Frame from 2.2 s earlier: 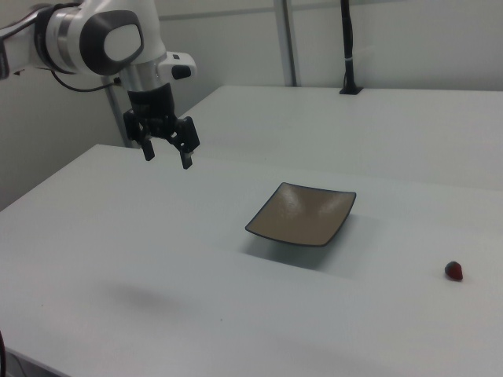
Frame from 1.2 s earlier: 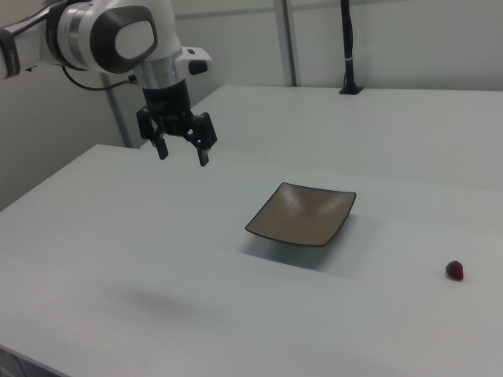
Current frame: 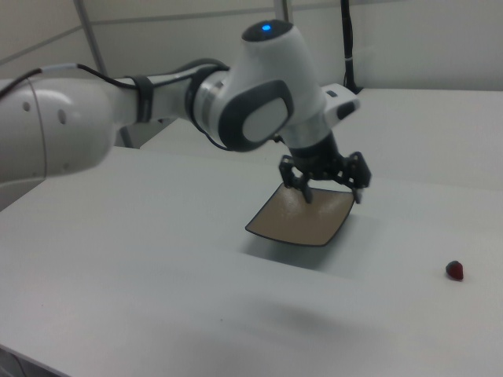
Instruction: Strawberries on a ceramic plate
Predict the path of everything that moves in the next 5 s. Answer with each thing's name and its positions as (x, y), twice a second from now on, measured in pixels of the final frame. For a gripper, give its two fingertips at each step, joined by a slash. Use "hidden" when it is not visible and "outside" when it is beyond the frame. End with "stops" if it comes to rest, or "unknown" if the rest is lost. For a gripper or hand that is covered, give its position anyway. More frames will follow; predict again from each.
red strawberry: (454, 271) (454, 271) (454, 271) (454, 271) (454, 271) (454, 271) (454, 271) (457, 257) (450, 239) (405, 217) (360, 194)
gripper: (358, 200)/(313, 200) (412, 213)/(366, 210) (447, 233)/(405, 227) (461, 251)/(424, 241) (465, 265)/(433, 256) (469, 268)/(438, 259) (464, 270)/(443, 264) (461, 269)/(448, 264) (463, 232)/(449, 229) (423, 180)/(409, 177) (365, 177)/(352, 173)

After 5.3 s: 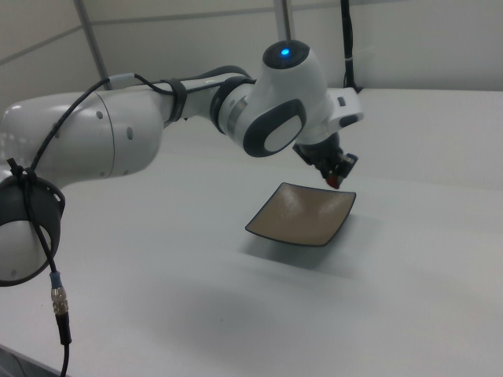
red strawberry: (333, 181) (320, 192) (307, 204) (304, 214) (307, 218) stops
gripper: (339, 182)/(327, 177) (312, 195)/(302, 190) (304, 207)/(294, 202) (310, 211)/(300, 207) (315, 211)/(286, 199) (296, 188)/(264, 175) (255, 173)/(221, 161) (207, 161)/(175, 151) (186, 160)/(153, 152) (197, 161)/(162, 155) (198, 161)/(164, 155)

